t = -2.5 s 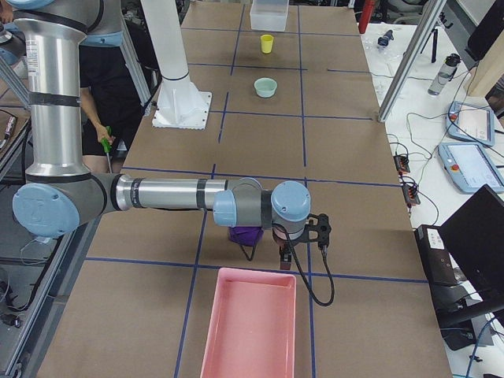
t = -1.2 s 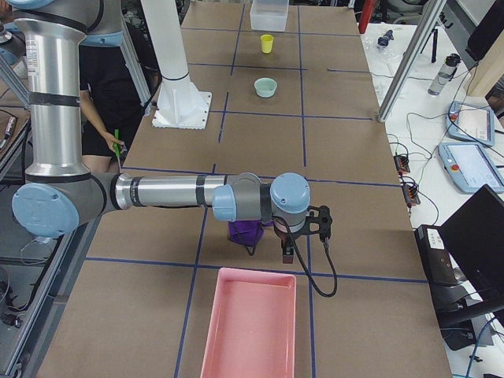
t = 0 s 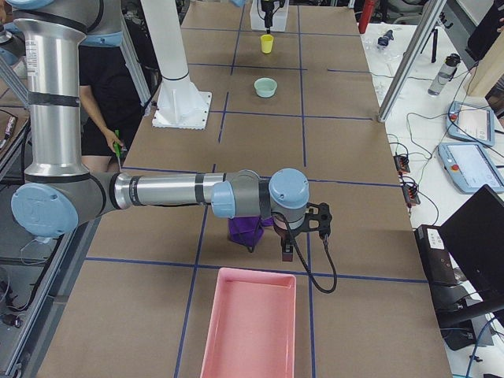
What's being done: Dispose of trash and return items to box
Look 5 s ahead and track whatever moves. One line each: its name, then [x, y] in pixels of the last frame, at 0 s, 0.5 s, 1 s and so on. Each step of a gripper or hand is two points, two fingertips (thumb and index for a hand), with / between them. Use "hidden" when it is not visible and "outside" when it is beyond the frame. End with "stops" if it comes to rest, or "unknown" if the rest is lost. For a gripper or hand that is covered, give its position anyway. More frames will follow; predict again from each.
purple cloth: [250, 223] [250, 223] [250, 223] [250, 223] [250, 223] [250, 223] [250, 223] [250, 222] [251, 222] [253, 217] [258, 192]
yellow cup: [267, 43] [267, 43] [267, 43] [267, 43] [277, 27] [286, 11] [291, 3] hidden hidden hidden hidden
robot's left gripper: [270, 30]/[267, 36] [267, 36]/[265, 42] [267, 41]/[266, 45] [266, 43]/[266, 44] [271, 30]/[271, 30] [288, 8]/[288, 8] outside outside outside outside outside
robot's right gripper: [288, 226]/[287, 255] [288, 226]/[288, 254] [291, 218]/[293, 245] [290, 213]/[292, 239] [285, 211]/[284, 236] [273, 206]/[272, 228] [264, 199]/[263, 219] [256, 203]/[256, 222] [255, 210]/[254, 218] [258, 205]/[258, 208] [259, 177]/[259, 179]

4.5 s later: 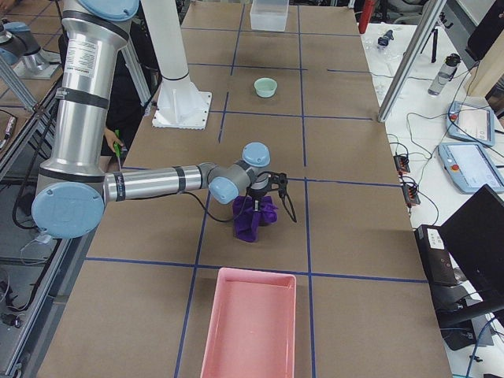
purple cloth: [254, 217] [258, 190] [261, 190] [264, 192] [266, 196] [265, 203] [263, 229] [260, 273] [257, 317] [255, 324] [254, 331]
robot's left gripper: outside outside [274, 3]/[274, 3] [271, 14]/[271, 14] [270, 17]/[270, 18] [273, 13]/[269, 18] [277, 3]/[272, 10] outside outside/[294, 0] [292, 15]/[290, 21] [280, 38]/[280, 43]
robot's right gripper: [258, 204]/[258, 207] [259, 175]/[258, 178] [265, 167]/[264, 170] [269, 177]/[269, 180] [269, 184]/[269, 187] [267, 191]/[268, 194] [264, 209]/[264, 213] [257, 261]/[258, 265] [259, 309]/[260, 313] [254, 314]/[256, 330] [260, 287]/[262, 321]

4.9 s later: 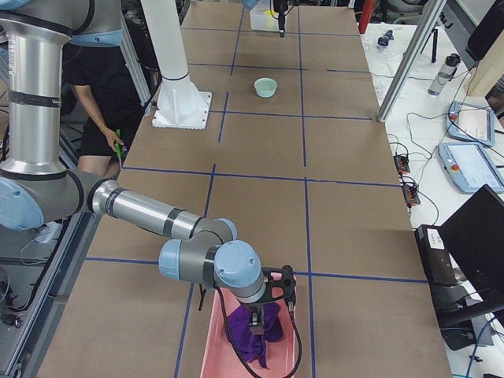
mint green bowl: [265, 87] [265, 87] [265, 87] [264, 87] [264, 84] [274, 62] [284, 40] [286, 22] [288, 5] [282, 0] [277, 2]
robot's left gripper: [282, 36]/[281, 40] [269, 61]/[270, 66] [262, 76]/[263, 82] [260, 84]/[260, 89] [260, 84]/[260, 84] [271, 61]/[271, 61] [282, 39]/[282, 39] [290, 15]/[290, 15] outside outside outside
robot's right gripper: [259, 290]/[261, 324] [273, 253]/[273, 285] [281, 220]/[280, 248] [281, 210]/[281, 237] [281, 208]/[282, 235] [279, 212]/[280, 239] [278, 220]/[277, 247] [286, 224]/[285, 251] stops

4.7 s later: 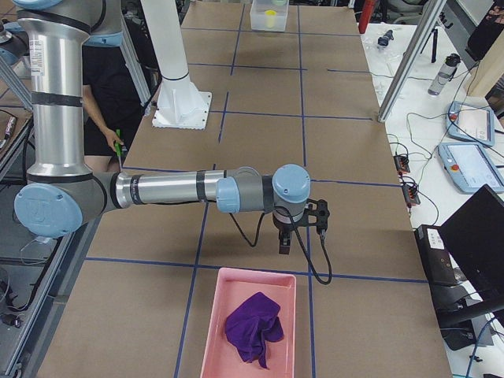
human hand: [123, 143]/[117, 151] [123, 143]/[117, 151] [123, 143]/[117, 151] [122, 143]/[117, 151] [118, 143]/[114, 151] [115, 143]/[112, 150] [112, 144]/[110, 150] [112, 145]/[110, 151] [113, 143]/[111, 150] [114, 141]/[112, 148] [115, 139]/[113, 147]
robot's left gripper: outside outside outside outside outside outside/[293, 1] outside/[285, 5] outside/[284, 2] stops

